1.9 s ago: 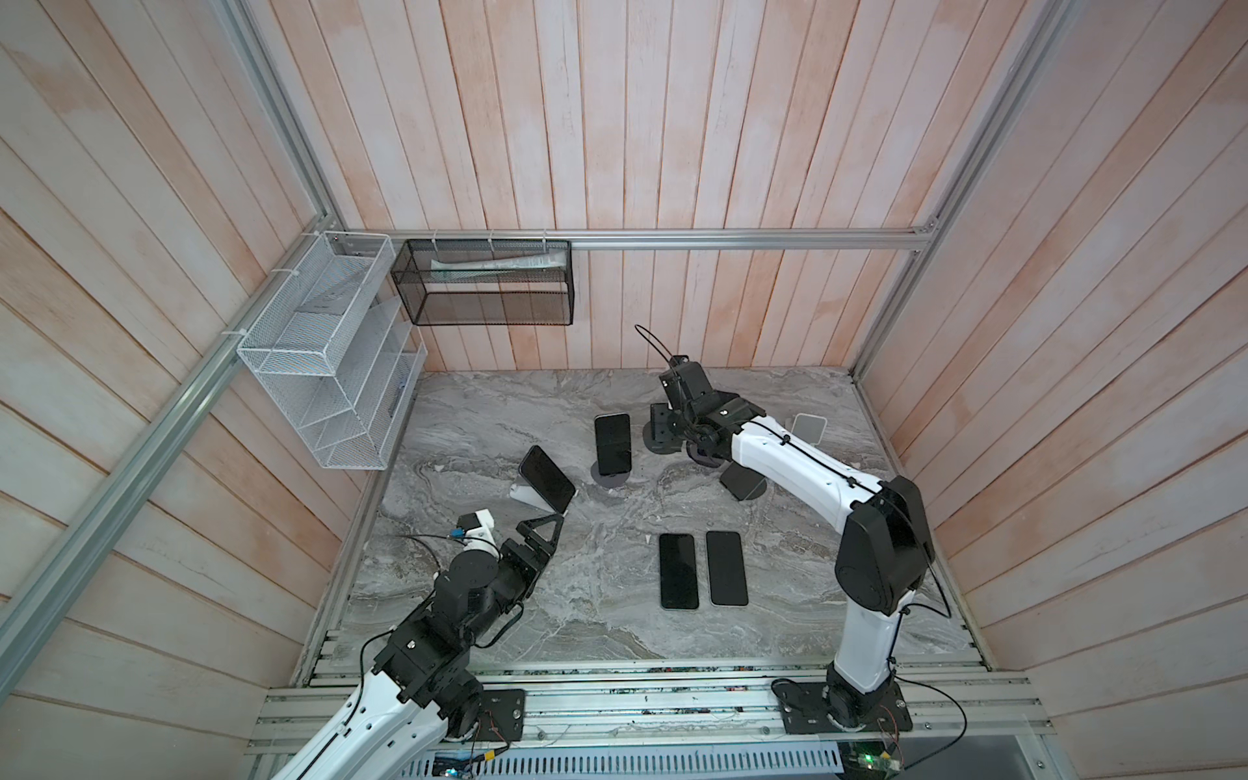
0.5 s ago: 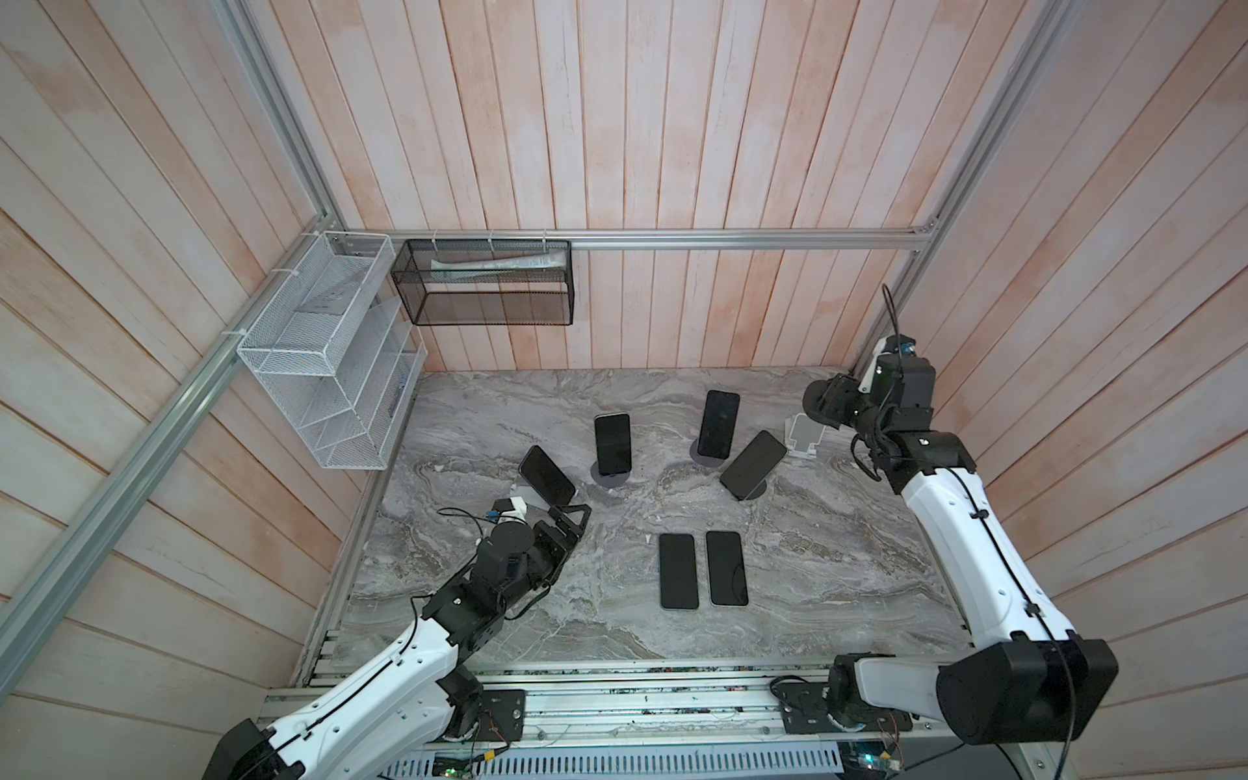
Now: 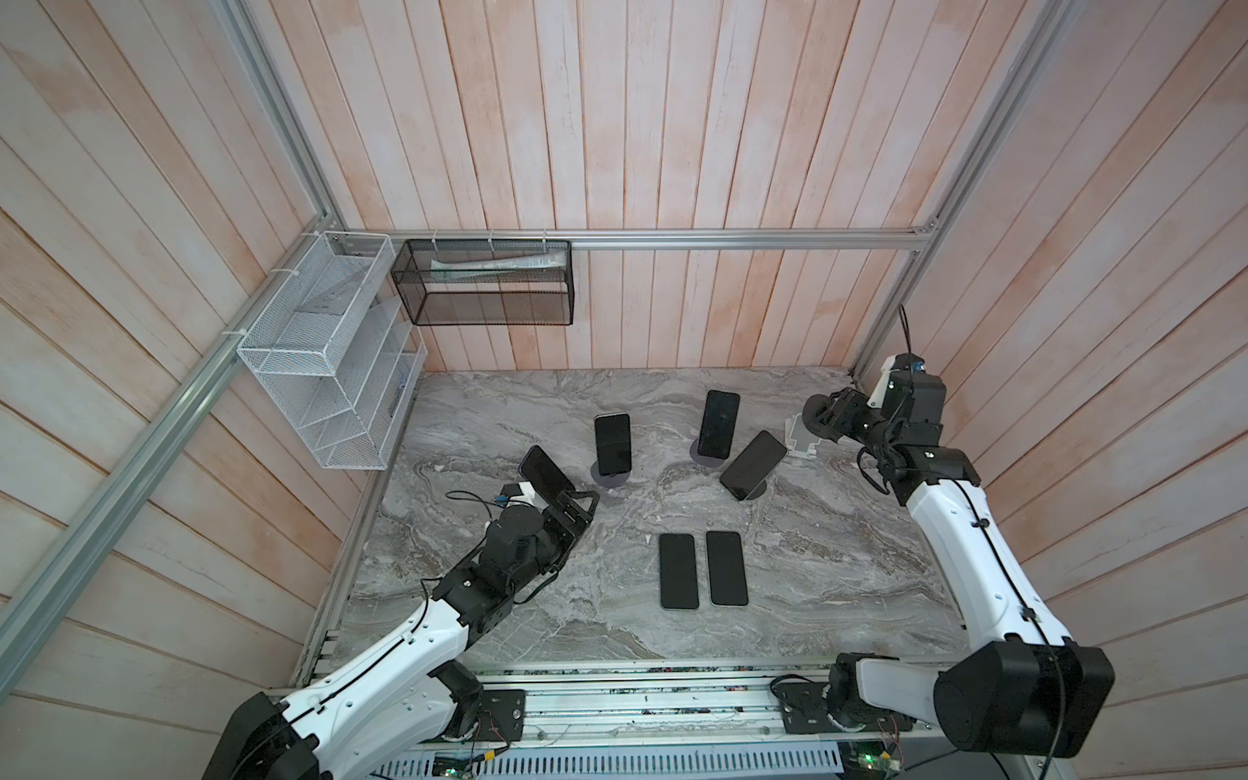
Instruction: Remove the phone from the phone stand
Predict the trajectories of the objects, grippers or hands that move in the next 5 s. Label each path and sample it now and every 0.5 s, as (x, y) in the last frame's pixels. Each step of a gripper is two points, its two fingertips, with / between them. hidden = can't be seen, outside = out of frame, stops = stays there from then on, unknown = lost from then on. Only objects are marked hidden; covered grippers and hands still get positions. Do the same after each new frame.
dark grey round phone stand: (823, 415) (720, 376) (659, 384) (655, 389) (651, 396) (650, 405) (651, 412) stops
left gripper: (567, 495)/(597, 495) (546, 497)/(579, 493) (532, 511)/(569, 507) (527, 517)/(564, 513) (522, 522)/(561, 516) (519, 520)/(559, 513) (530, 513)/(567, 507) (565, 495)/(594, 492) (599, 458)/(623, 456) (626, 440)/(650, 440) (627, 436)/(651, 436)
right gripper: (831, 406)/(829, 423) (727, 367)/(725, 384) (663, 370)/(663, 386) (658, 376)/(659, 391) (652, 382)/(655, 398) (648, 392)/(651, 408) (645, 381)/(648, 400) (654, 381)/(657, 404) (721, 411)/(725, 437) (732, 419)/(741, 452) (756, 415)/(758, 449)

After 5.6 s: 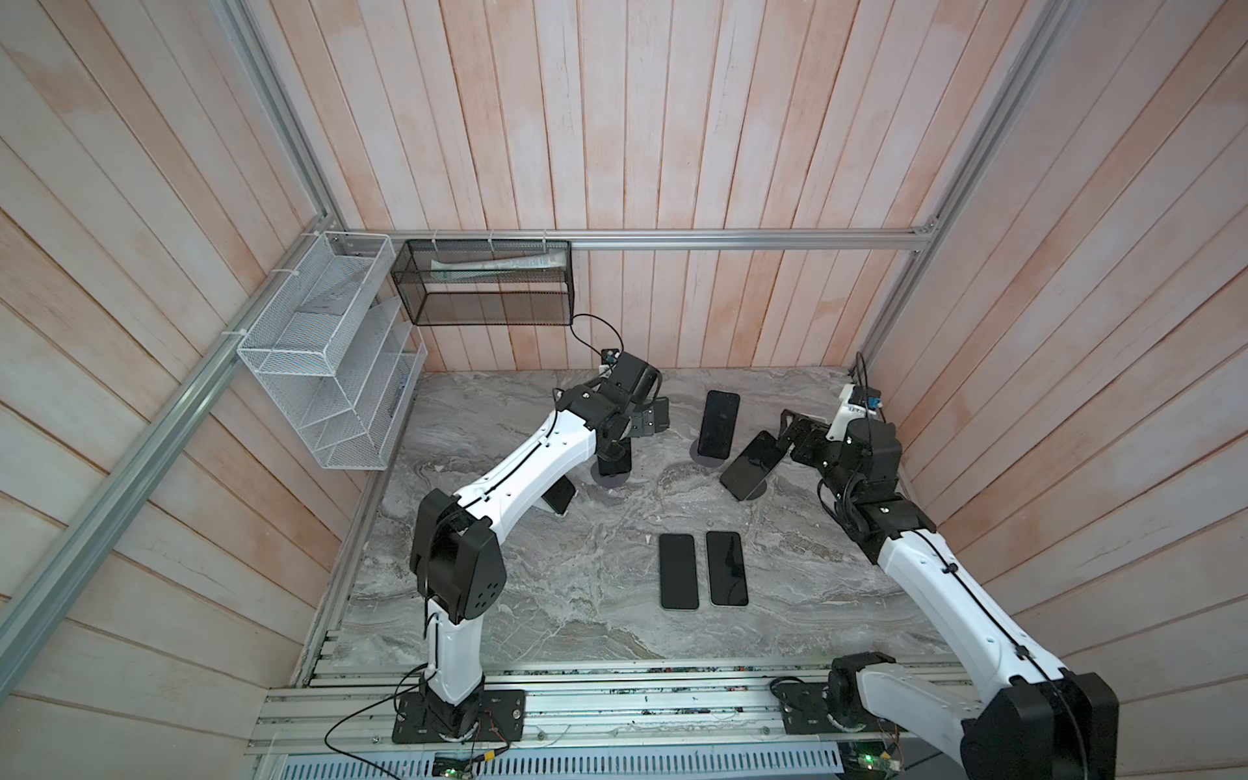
left gripper: (628, 431)/(653, 431) (621, 436)/(652, 435) (607, 442)/(647, 440) (598, 444)/(642, 443) (596, 443)/(639, 443) (595, 441)/(634, 441) (595, 441)/(632, 441) (598, 442)/(635, 442) stops
right gripper: (784, 411)/(778, 447) (778, 415)/(778, 451) (759, 417)/(769, 454) (757, 418)/(768, 454) (757, 419)/(768, 454) (760, 418)/(771, 454) stops

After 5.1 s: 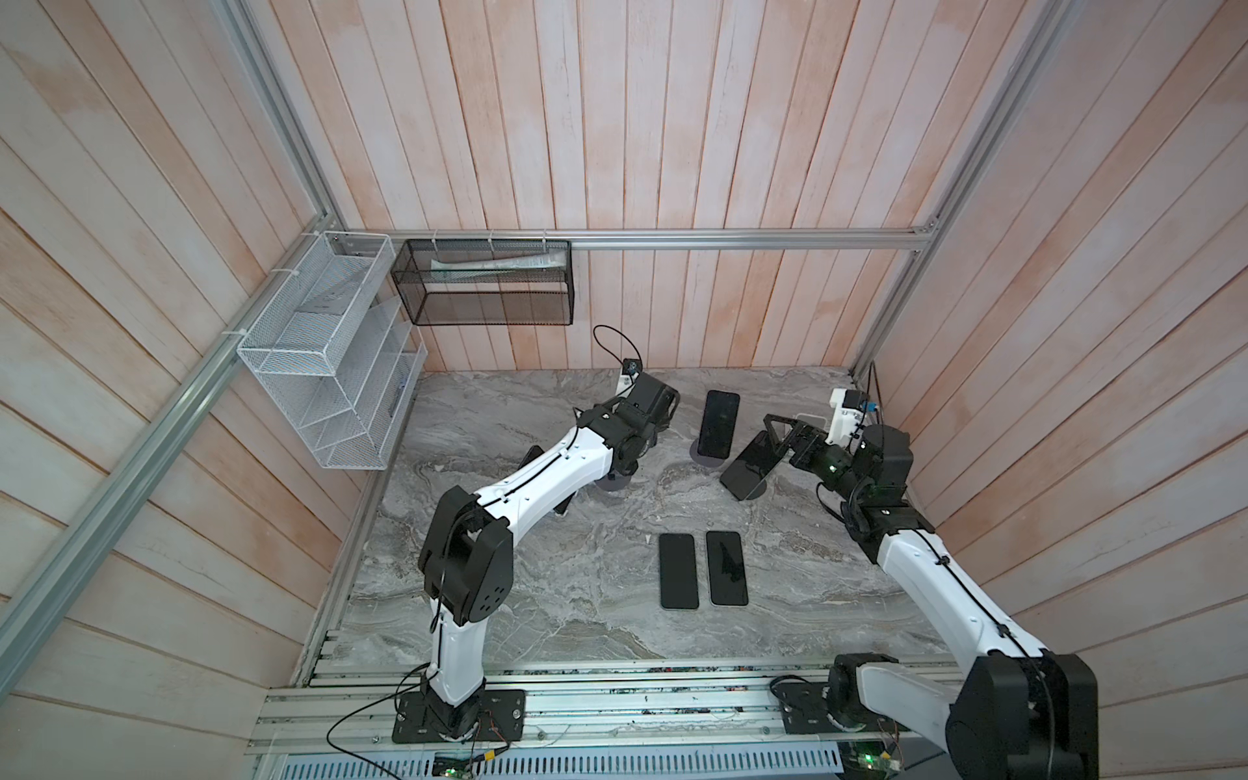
black smartphone: (622, 447) (619, 452) (611, 482) (610, 540) (620, 558) (614, 556) (614, 563) (622, 569) stops
left gripper: (606, 441)/(643, 443) (603, 447)/(641, 448) (597, 475)/(636, 477) (592, 528)/(633, 530) (598, 546)/(641, 546) (595, 548)/(638, 548) (594, 550)/(637, 552) (603, 550)/(645, 551) stops
right gripper: (766, 415)/(776, 452) (756, 420)/(767, 455) (753, 421)/(765, 456) (752, 422)/(766, 456) (750, 424)/(766, 457) (745, 429)/(761, 462) stops

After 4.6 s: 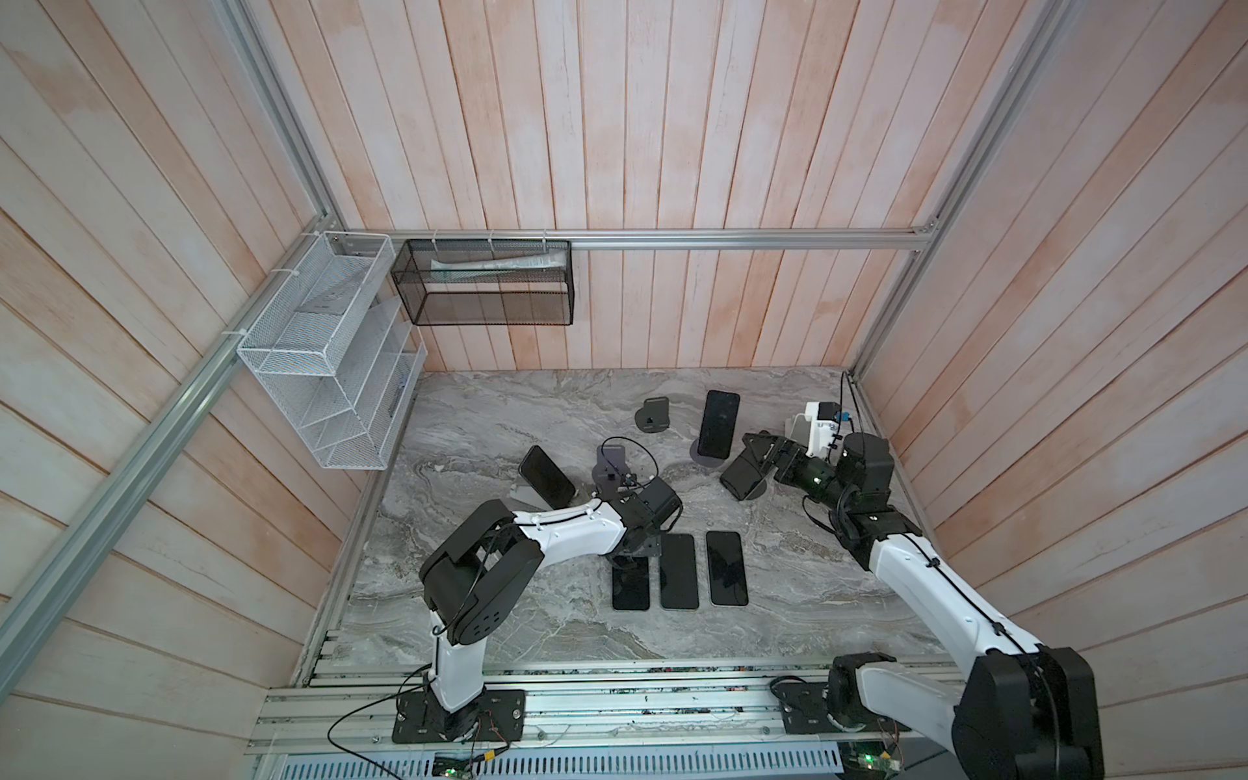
left gripper: (610, 556)/(651, 556) (609, 556)/(653, 556) (607, 556)/(658, 556) (600, 540)/(646, 541) (563, 513)/(594, 514) (511, 505)/(533, 508) (504, 507)/(524, 514) (497, 509)/(516, 520) stops
right gripper: (745, 435)/(761, 464) (746, 437)/(762, 467) (750, 437)/(765, 469) (753, 439)/(766, 470) (722, 455)/(737, 484) (631, 496)/(655, 521) (609, 498)/(628, 522) (587, 501)/(600, 524) (569, 504)/(577, 526) (568, 507)/(576, 528) (563, 511)/(571, 533)

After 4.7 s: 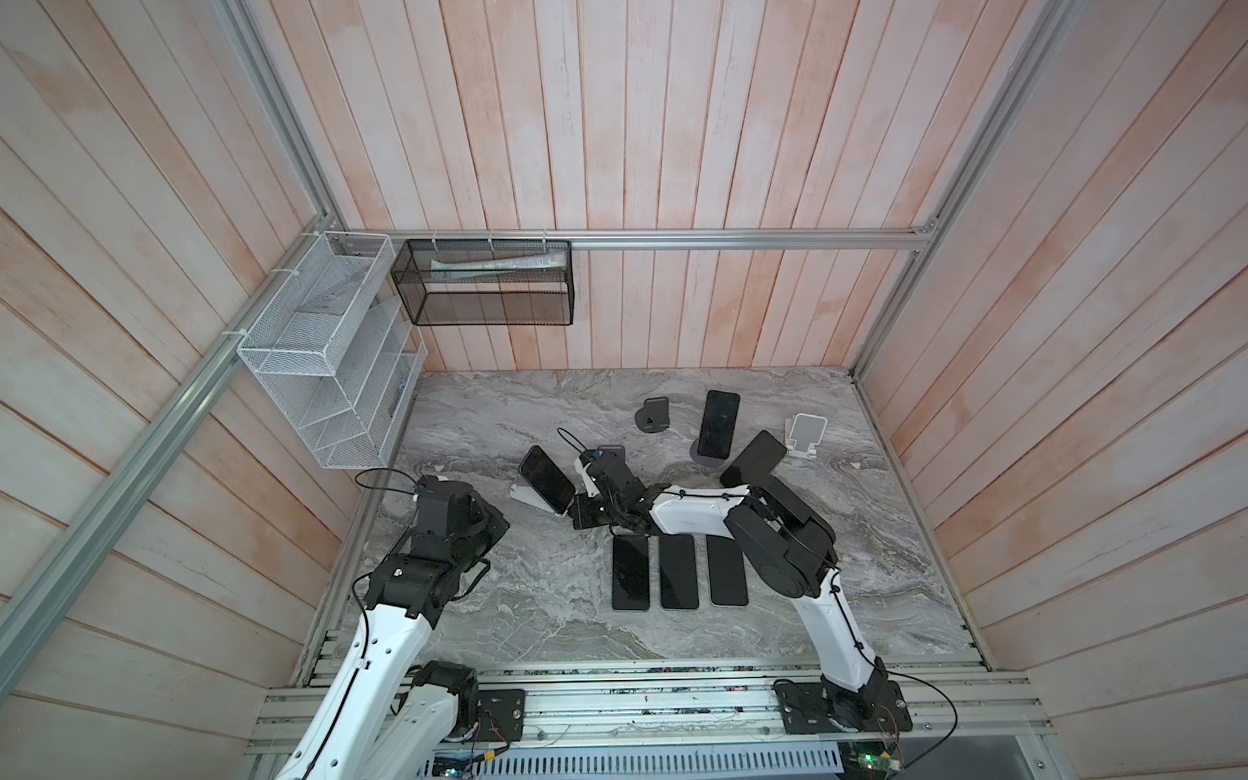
left gripper: (491, 511)/(509, 525) (491, 511)/(509, 525) (488, 513)/(505, 526) (484, 519)/(501, 534) (512, 491)/(538, 494) (531, 475)/(563, 470) (529, 480)/(567, 472) (521, 486)/(565, 476) (514, 489)/(557, 479) stops
right gripper: (567, 507)/(575, 528) (560, 513)/(567, 536) (547, 524)/(555, 545) (538, 536)/(546, 558) (597, 495)/(611, 528) (653, 470)/(668, 510) (666, 472)/(681, 511) (659, 474)/(677, 513) stops

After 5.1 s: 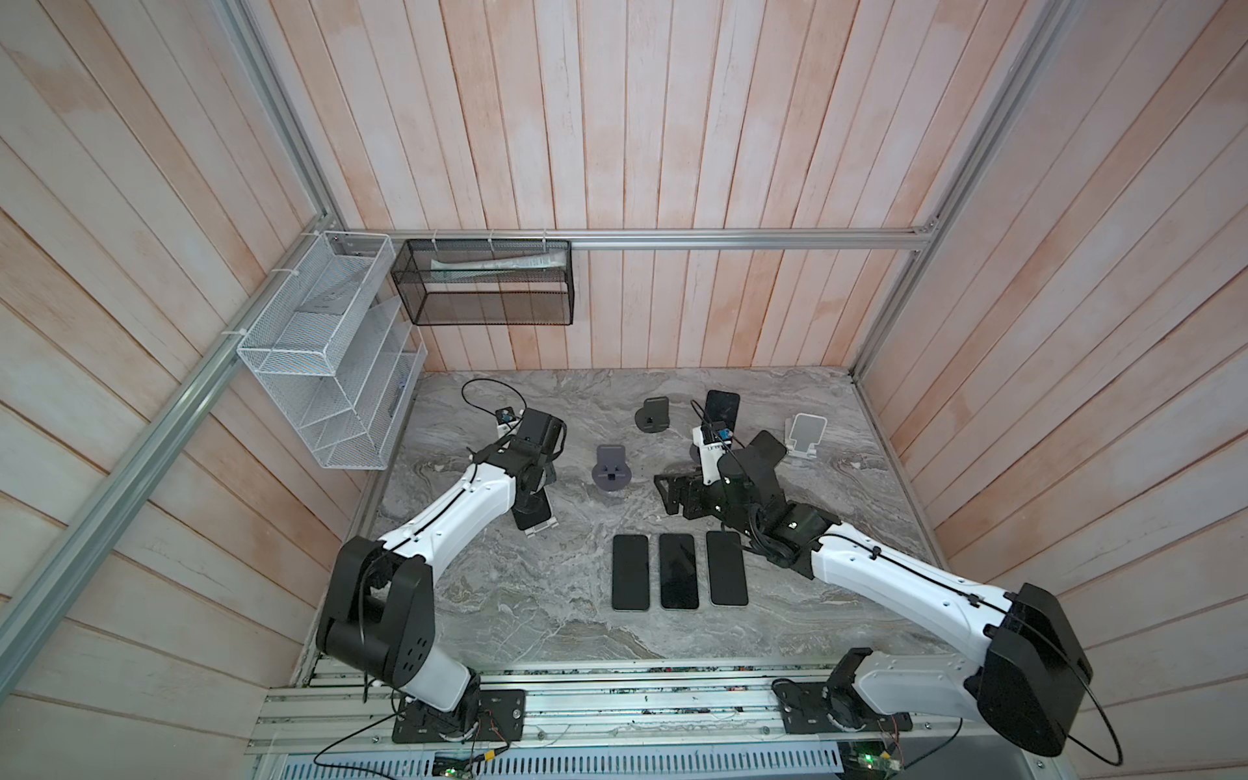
black smartphone: (527, 491) (523, 491) (558, 534) (587, 567) stops
left gripper: (509, 486)/(548, 478) (509, 489)/(550, 482) (542, 530)/(583, 526) (567, 556)/(610, 556) (565, 564)/(609, 565) (558, 555)/(601, 557) (560, 554)/(605, 556) (561, 553)/(606, 555) (560, 550)/(610, 552) (560, 531)/(606, 533) (542, 503)/(581, 495)
right gripper: (653, 476)/(669, 513) (700, 454)/(710, 491) (723, 472)/(737, 507) (739, 489)/(749, 526) (736, 486)/(745, 523) (737, 484)/(747, 521) (736, 483)/(746, 520) (732, 482)/(742, 519) stops

